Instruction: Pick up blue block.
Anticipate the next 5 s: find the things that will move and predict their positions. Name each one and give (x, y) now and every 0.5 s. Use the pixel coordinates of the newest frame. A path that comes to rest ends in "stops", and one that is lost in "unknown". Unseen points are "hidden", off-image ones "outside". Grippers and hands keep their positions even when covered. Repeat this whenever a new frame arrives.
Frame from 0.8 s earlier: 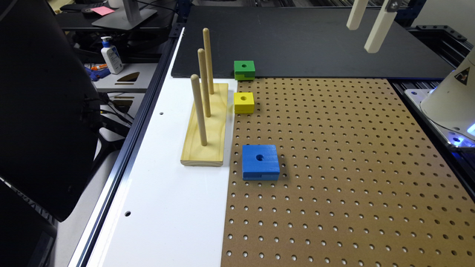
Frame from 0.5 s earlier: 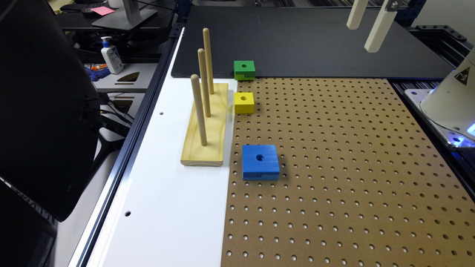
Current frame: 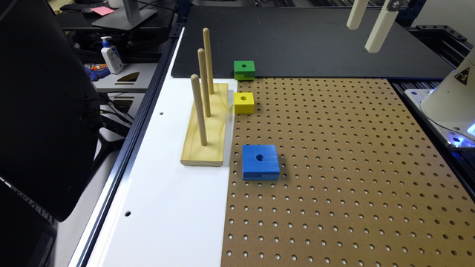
gripper: (361, 30) (360, 36) (336, 45) (320, 59) (317, 60) (312, 66) (297, 96) (292, 112) (284, 116) (273, 137) (266, 139)

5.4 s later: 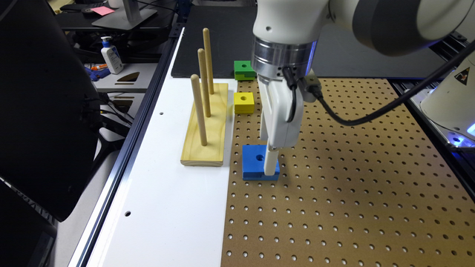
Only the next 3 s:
blue square block: (260, 162) (260, 162) (260, 162) (261, 162) (262, 156) (263, 143) (265, 130)
gripper: (266, 149) (262, 153) (261, 161) (256, 161) (256, 157) (257, 144) (261, 122)

